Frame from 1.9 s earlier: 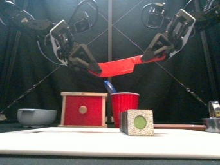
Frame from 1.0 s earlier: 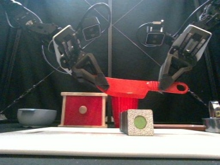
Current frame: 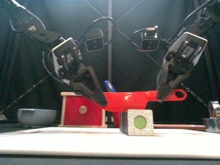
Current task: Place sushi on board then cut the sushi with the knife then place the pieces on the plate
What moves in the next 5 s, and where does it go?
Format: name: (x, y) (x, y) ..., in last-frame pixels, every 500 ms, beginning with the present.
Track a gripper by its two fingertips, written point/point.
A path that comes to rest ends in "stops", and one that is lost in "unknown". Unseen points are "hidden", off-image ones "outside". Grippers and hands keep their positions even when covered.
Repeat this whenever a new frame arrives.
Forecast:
red plastic knife: (137, 100) (138, 101) (139, 101) (138, 101) (139, 105) (140, 113) (140, 120) (138, 112) (140, 94) (143, 96) (143, 102)
robot's left gripper: (96, 93)/(96, 91) (98, 95)/(97, 93) (99, 94)/(98, 92) (99, 94)/(99, 91) (99, 95)/(98, 92) (96, 110)/(96, 108) (98, 111)/(98, 110) (100, 104)/(100, 103) (98, 83)/(97, 80) (98, 89)/(97, 86) (98, 93)/(97, 90)
robot's right gripper: (162, 93)/(161, 93) (163, 94)/(162, 95) (161, 92)/(161, 92) (161, 91)/(160, 92) (163, 95)/(162, 96) (169, 111)/(168, 112) (166, 114)/(165, 114) (163, 106)/(162, 106) (167, 87)/(166, 88) (171, 92)/(170, 93) (173, 97)/(172, 98)

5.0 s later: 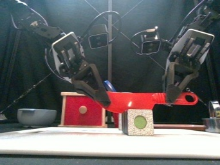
red plastic knife: (143, 102) (145, 112) (145, 120) (143, 115) (141, 104) (142, 97) (144, 99) (146, 107) (152, 113) (165, 98) (178, 83)
toy sushi slice with green centre: (140, 122) (140, 122) (140, 122) (140, 122) (140, 122) (140, 122) (140, 122) (140, 122) (143, 123) stops
robot's left gripper: (98, 93)/(97, 90) (96, 104)/(95, 102) (95, 112)/(94, 110) (95, 112)/(94, 111) (97, 94)/(96, 92) (97, 85)/(96, 81) (96, 90)/(95, 87) (94, 101)/(93, 98) (93, 106)/(92, 103) (96, 92)/(95, 88) (103, 74)/(101, 61)
robot's right gripper: (173, 97)/(172, 98) (177, 107)/(176, 108) (177, 113)/(176, 113) (173, 112)/(172, 113) (169, 96)/(168, 97) (174, 86)/(173, 87) (176, 91)/(175, 92) (183, 99)/(181, 100) (193, 104)/(191, 106) (191, 92)/(189, 93) (201, 73)/(199, 75)

